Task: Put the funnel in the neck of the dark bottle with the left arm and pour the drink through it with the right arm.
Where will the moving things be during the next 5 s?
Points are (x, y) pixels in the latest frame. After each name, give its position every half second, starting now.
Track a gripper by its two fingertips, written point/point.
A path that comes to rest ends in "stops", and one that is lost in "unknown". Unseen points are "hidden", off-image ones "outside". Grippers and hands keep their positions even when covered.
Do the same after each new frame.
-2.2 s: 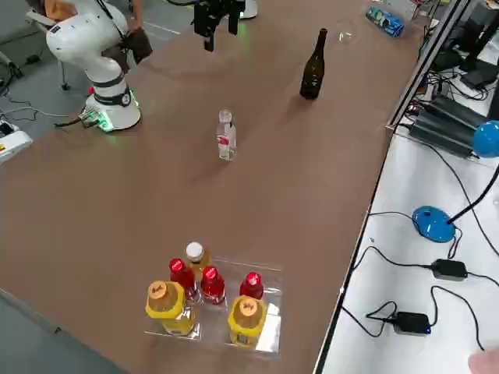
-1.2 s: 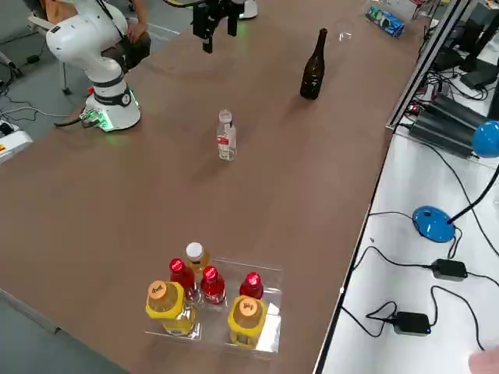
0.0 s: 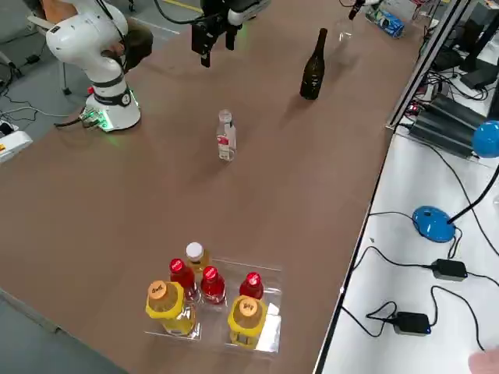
clear funnel: (344, 31) (343, 30) (342, 29) (342, 27) (343, 18) hidden hidden hidden (322, 2) (324, 5) (327, 7)
left gripper: (206, 66)/(230, 49) (203, 78)/(219, 57) (200, 91)/(208, 65) (199, 106)/(199, 77) (204, 129)/(196, 102) (212, 141)/(198, 120) (219, 154)/(200, 137) (223, 162)/(200, 149) (224, 161)/(200, 149) (229, 156)/(205, 145) (234, 151)/(210, 140)
right gripper: (350, 19)/(359, 11) (348, 20)/(361, 15) (346, 22)/(362, 20) (345, 20)/(361, 20) (349, 9)/(353, 5) outside outside outside outside outside outside

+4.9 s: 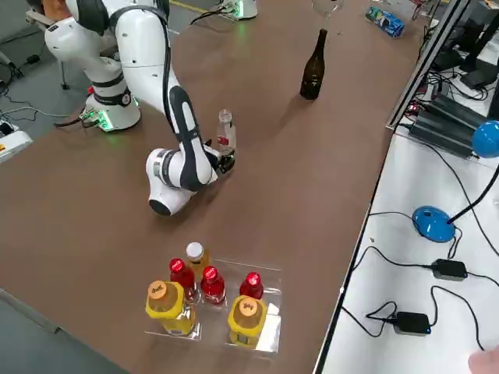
clear plastic bottle with red label: (226, 137) (226, 137) (226, 137) (226, 137) (226, 137) (227, 137) (228, 137) (229, 133) (232, 121) (240, 95) (250, 65)
left gripper: (233, 152)/(210, 141) (236, 149)/(213, 138) (237, 146)/(215, 136) (237, 143)/(215, 136) (237, 141)/(216, 136) (237, 141)/(218, 136) (236, 140)/(220, 136) (237, 138)/(222, 133) (239, 129)/(225, 120) (244, 108)/(233, 93) (251, 81)/(243, 64)
right gripper: outside outside outside outside (330, 3)/(334, 2) outside outside outside (344, 14)/(337, 5) (339, 24)/(328, 13) (333, 33)/(318, 20)

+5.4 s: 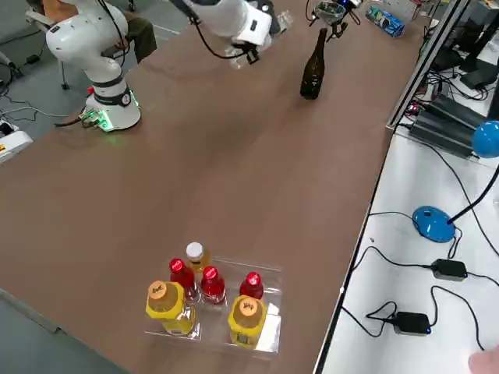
clear plastic bottle with red label: (257, 41) (266, 18) hidden hidden hidden hidden hidden hidden hidden hidden hidden
left gripper: (257, 59)/(251, 41) (264, 30)/(259, 14) outside outside outside outside outside outside outside outside outside
right gripper: (327, 40)/(310, 25) (327, 34)/(311, 20) (328, 31)/(311, 18) (330, 30)/(312, 18) (332, 28)/(313, 19) (331, 28)/(313, 20) (329, 28)/(314, 22) (327, 28)/(314, 24) stops

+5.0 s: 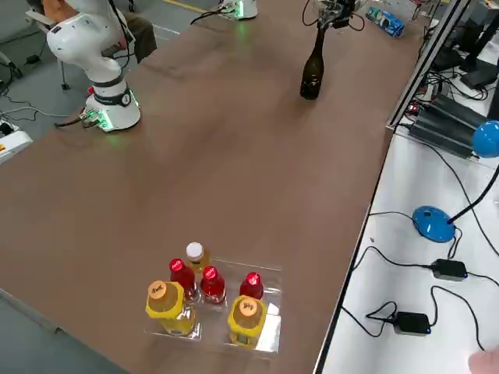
clear plastic bottle with red label: hidden hidden hidden hidden hidden hidden hidden hidden hidden (318, 2) (312, 10)
right gripper: (324, 28)/(318, 25) (324, 28)/(318, 25) (324, 28)/(318, 25) (324, 28)/(318, 25) (324, 28)/(318, 25) (324, 28)/(318, 25) (324, 28)/(318, 25) (324, 28)/(318, 25) (324, 28)/(318, 25) (327, 29)/(317, 25) (335, 31)/(319, 22)

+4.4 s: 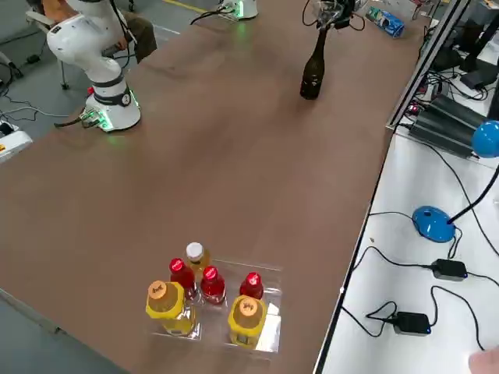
clear plastic bottle with red label: (320, 1) (313, 9) (305, 25) (294, 54) (283, 83) (268, 107) (246, 124) (232, 135) (232, 137) (235, 139) (238, 141)
left gripper: outside outside (301, 34)/(298, 19) (294, 66)/(287, 50) (286, 98)/(276, 81) (274, 121)/(260, 107) (255, 131)/(239, 125) (240, 141)/(224, 136) (240, 143)/(223, 137) (242, 145)/(225, 138) (246, 146)/(228, 140)
right gripper: (326, 29)/(317, 26) (333, 30)/(319, 23) (338, 31)/(320, 21) outside outside outside outside outside outside outside outside

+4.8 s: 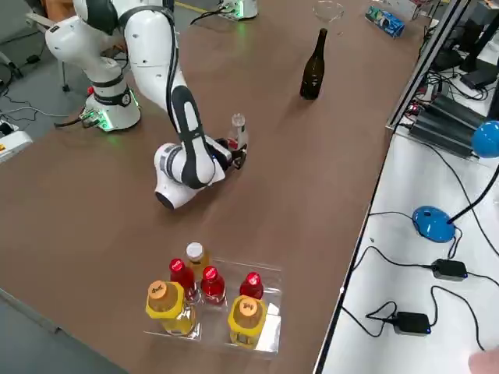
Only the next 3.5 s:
left gripper: (245, 146)/(228, 139) (247, 148)/(230, 141) (249, 150)/(229, 142) (251, 153)/(225, 140) (240, 158)/(218, 140) (229, 163)/(210, 140) (226, 138)/(211, 119) (224, 105)/(215, 93)

